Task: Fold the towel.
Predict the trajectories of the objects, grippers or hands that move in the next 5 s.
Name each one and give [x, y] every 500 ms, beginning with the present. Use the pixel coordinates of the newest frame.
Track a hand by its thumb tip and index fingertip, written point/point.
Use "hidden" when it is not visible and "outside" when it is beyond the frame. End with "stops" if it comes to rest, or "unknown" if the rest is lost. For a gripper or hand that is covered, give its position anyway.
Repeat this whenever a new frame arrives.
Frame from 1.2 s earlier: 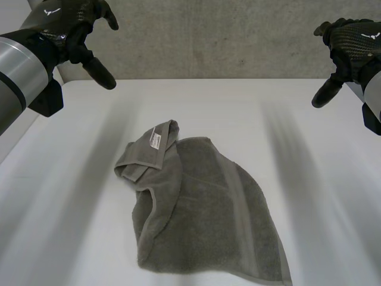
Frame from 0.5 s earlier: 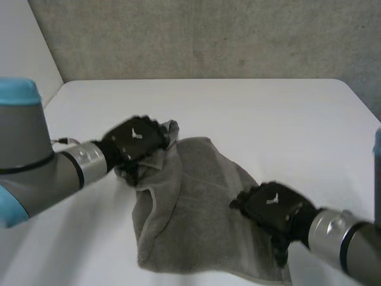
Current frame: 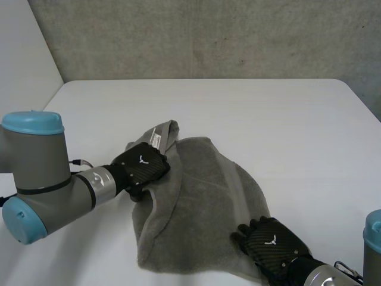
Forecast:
gray towel: [201, 207] [199, 200] [196, 183] [193, 132] [190, 80] [202, 157] [211, 153] [211, 153] [211, 153] [212, 132] [215, 123]
left robot hand: [138, 198]/[166, 172] [143, 192]/[164, 174] [144, 175]/[157, 163] [123, 109]/[134, 97] [101, 43]/[110, 31] [131, 186]/[141, 172] [120, 181]/[126, 167] [118, 176]/[124, 164] [118, 178]/[125, 165] [101, 98]/[109, 85] [100, 87]/[107, 74]
right robot hand: [271, 284]/[233, 237] [267, 251]/[240, 217] [267, 210]/[251, 189] [287, 143]/[272, 125] [307, 75]/[293, 60] [300, 180]/[287, 163] [324, 184]/[312, 156] [307, 189]/[295, 154] [309, 170]/[300, 155] [326, 97]/[315, 84] [330, 86]/[319, 74]

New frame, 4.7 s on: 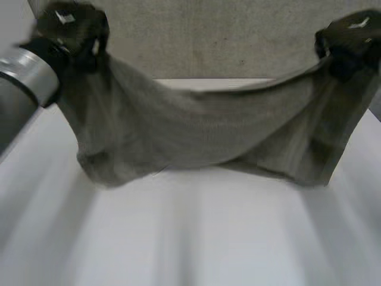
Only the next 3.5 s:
gray towel: [213, 123] [216, 123] [218, 123] [220, 137] [223, 155] [226, 168] [232, 160] [238, 152]
left robot hand: [94, 66]/[102, 52] [104, 101]/[111, 89] [113, 137]/[119, 126] [120, 166]/[131, 146] [127, 194]/[145, 163] [130, 211]/[152, 174] [118, 186]/[133, 161] [107, 161]/[114, 149]
right robot hand: [333, 69]/[321, 55] [327, 98]/[317, 86] [321, 126]/[312, 116] [322, 136]/[313, 126] [324, 140]/[315, 132] [329, 143]/[320, 135] [343, 139]/[334, 130] [356, 135]/[348, 126]

